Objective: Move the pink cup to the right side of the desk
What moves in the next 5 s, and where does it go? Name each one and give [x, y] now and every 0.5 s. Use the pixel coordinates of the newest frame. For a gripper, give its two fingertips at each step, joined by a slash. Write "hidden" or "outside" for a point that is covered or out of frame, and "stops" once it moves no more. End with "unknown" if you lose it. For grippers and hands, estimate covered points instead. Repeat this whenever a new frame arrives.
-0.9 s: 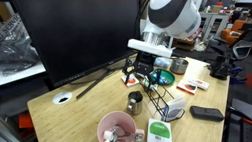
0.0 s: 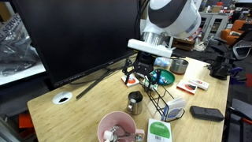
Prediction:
pink cup: [118, 131] [118, 131] [118, 131] [118, 131] [118, 131] [118, 131] [118, 131] [113, 130] [108, 129] [108, 117] [109, 105]
metal scoop: [124, 135] [124, 135] [124, 135] [124, 135] [124, 135] [124, 135] [124, 135] [118, 130] [111, 124] [113, 112] [116, 100]
gripper: [146, 92]/[127, 84] [146, 92]/[127, 84] [142, 93]/[122, 87] [134, 99]/[110, 98] [117, 112]/[91, 115] [111, 120]/[87, 126] [106, 126]/[92, 130] [99, 127]/[96, 128] [92, 128]/[90, 129] [85, 130]/[84, 130] [89, 110]/[87, 110]

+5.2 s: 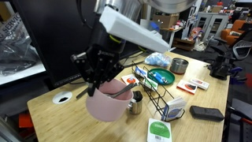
pink cup: [109, 100] [133, 76] [162, 64] [187, 70] [196, 82] [192, 88] [182, 88] [177, 88] [176, 88] [174, 87] [174, 87]
metal scoop: [117, 95] [141, 73] [169, 63] [194, 70] [201, 83] [193, 91] [183, 90] [177, 90] stops
gripper: [92, 95]/[91, 95] [121, 69]/[120, 69] [152, 56]/[151, 56] [177, 66]/[176, 66] [185, 80]/[184, 80] [173, 80]/[173, 79] [167, 77]/[166, 77] [168, 81]/[167, 80] [166, 80]/[160, 76] [171, 69]/[160, 60] [175, 68]/[163, 57]

